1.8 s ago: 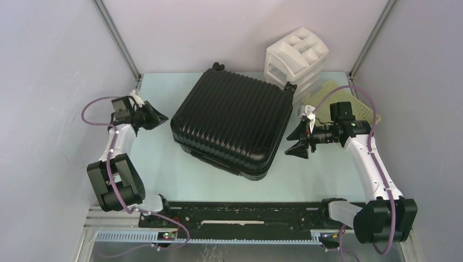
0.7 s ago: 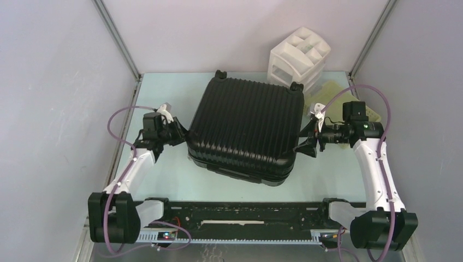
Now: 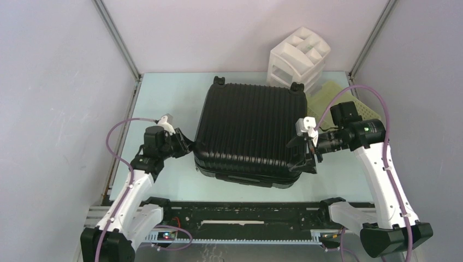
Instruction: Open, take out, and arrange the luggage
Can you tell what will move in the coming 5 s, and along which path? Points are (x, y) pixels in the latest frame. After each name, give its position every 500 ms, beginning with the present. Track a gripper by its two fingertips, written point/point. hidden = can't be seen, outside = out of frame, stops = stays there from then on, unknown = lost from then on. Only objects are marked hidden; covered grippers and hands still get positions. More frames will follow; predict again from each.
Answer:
black ribbed hard-shell suitcase: (250, 133) (250, 133) (250, 133) (250, 133) (250, 133) (250, 133) (250, 133) (255, 133) (262, 132) (268, 131) (268, 131)
pale green perforated basket: (341, 114) (341, 114) (341, 114) (341, 114) (341, 114) (341, 114) (341, 114) (344, 114) (348, 115) stops
robot's left gripper: (193, 146)/(197, 144) (174, 142)/(186, 139) (166, 143)/(183, 138) (177, 155)/(187, 148) (182, 161)/(186, 155) (181, 171)/(184, 164) (184, 170)/(189, 164) (184, 160)/(189, 155) (185, 154)/(192, 152) (193, 147)/(203, 150) (201, 148)/(209, 158)
robot's right gripper: (289, 169)/(286, 147) (287, 193)/(276, 169) (280, 204)/(269, 183) (264, 205)/(256, 189) (250, 205)/(245, 192) (243, 193)/(242, 181) (245, 182)/(245, 182) (252, 181)/(252, 181) (259, 186)/(258, 181) (268, 195)/(265, 183) (270, 200)/(266, 187)

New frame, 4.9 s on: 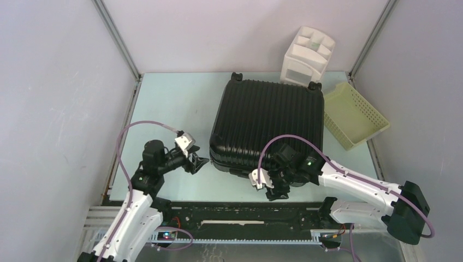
robot's left gripper: (200, 148)/(209, 159) (205, 149)/(211, 159) (207, 156)/(212, 164) (209, 157)/(213, 162) (211, 161)/(211, 161) (209, 160)/(209, 160) (208, 159)/(208, 159) (208, 159)/(208, 159) (207, 155)/(207, 155) (207, 145)/(207, 145) (214, 124)/(214, 124)
robot's right gripper: (270, 200)/(266, 187) (270, 200)/(266, 187) (270, 200)/(266, 187) (270, 200)/(266, 187) (270, 200)/(266, 187) (262, 204)/(256, 190) (255, 190)/(253, 177) (252, 181)/(251, 177) (251, 182)/(251, 178) (251, 183)/(251, 181) (251, 184)/(251, 182)

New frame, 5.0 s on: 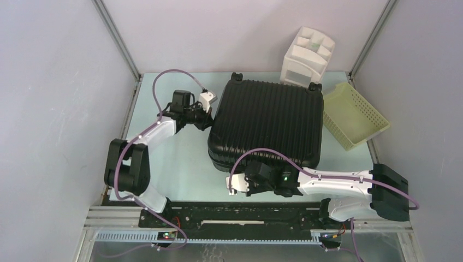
black ribbed hard-shell suitcase: (266, 131) (266, 131) (266, 131) (266, 131) (266, 131) (266, 131) (266, 131) (261, 133) (243, 135) (235, 131) (249, 129)
white plastic drawer organizer: (306, 62) (306, 62) (306, 62) (306, 62) (306, 62) (306, 62) (306, 62) (303, 62) (292, 62) (282, 59) (282, 57)
robot's left gripper: (214, 123)/(214, 123) (211, 110)/(215, 112) (181, 92)/(197, 96) (168, 108)/(188, 109) (183, 125)/(199, 124) (188, 126)/(201, 125) (200, 128)/(212, 125) (211, 133)/(223, 131) (191, 143)/(202, 140) (184, 148)/(195, 143) (207, 146)/(216, 143)
robot's right gripper: (251, 184)/(251, 182) (254, 191)/(252, 182) (272, 216)/(263, 203) (277, 190)/(270, 173) (291, 121)/(301, 105) (308, 94)/(322, 92) (311, 93)/(327, 100) (304, 100)/(319, 106) (270, 99)/(286, 100) (252, 91)/(268, 88) (278, 111)/(288, 96)

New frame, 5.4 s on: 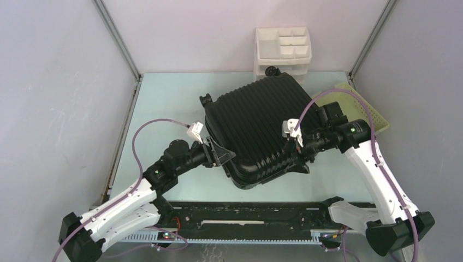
robot's left gripper: (227, 154)/(235, 154) (197, 139)/(213, 150) (191, 143)/(209, 150) (205, 141)/(216, 149) (210, 140)/(215, 143) (212, 140)/(212, 140) (211, 141)/(211, 141) (205, 127)/(205, 127) (202, 127)/(209, 131) (204, 137)/(218, 146) (207, 136)/(218, 146)
robot's right gripper: (285, 170)/(283, 150) (287, 176)/(284, 156) (288, 187)/(283, 167) stops

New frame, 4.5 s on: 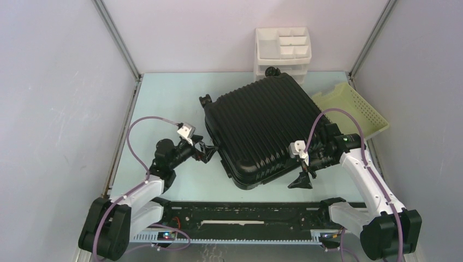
robot's left gripper: (204, 137)/(218, 146) (207, 137)/(218, 146) (193, 134)/(207, 137) (200, 142)/(207, 137) (205, 137)/(208, 133) (181, 122)/(196, 125) (180, 123)/(195, 130) (185, 124)/(200, 133) (193, 126)/(206, 137) (195, 130)/(208, 142) (203, 144)/(212, 158)
robot's right gripper: (288, 186)/(284, 167) (288, 186)/(284, 167) (288, 186)/(284, 167) (288, 186)/(284, 167) (288, 186)/(284, 167) (292, 187)/(286, 169) (288, 187)/(283, 176) (287, 185)/(282, 175) (286, 188)/(280, 177) (286, 183)/(282, 172) (283, 174)/(283, 174)

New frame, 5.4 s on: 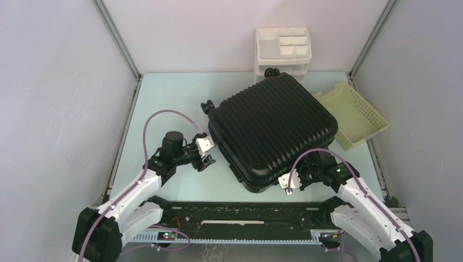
robot's left gripper: (210, 148)/(216, 161) (219, 142)/(227, 153) (214, 150)/(224, 161) (219, 149)/(226, 157) (227, 150)/(227, 150) (222, 148)/(222, 148) (215, 137)/(215, 137) (212, 124)/(212, 124) (199, 114)/(207, 114) (176, 120)/(194, 118) (205, 146)/(212, 146)
robot's right gripper: (294, 174)/(294, 174) (299, 173)/(299, 173) (301, 174)/(301, 174) (302, 175)/(302, 175) (303, 175)/(303, 175) (302, 175)/(302, 175) (301, 175)/(301, 175) (301, 175)/(301, 175) (301, 177)/(301, 175) (303, 194)/(299, 179) (304, 186)/(305, 171)

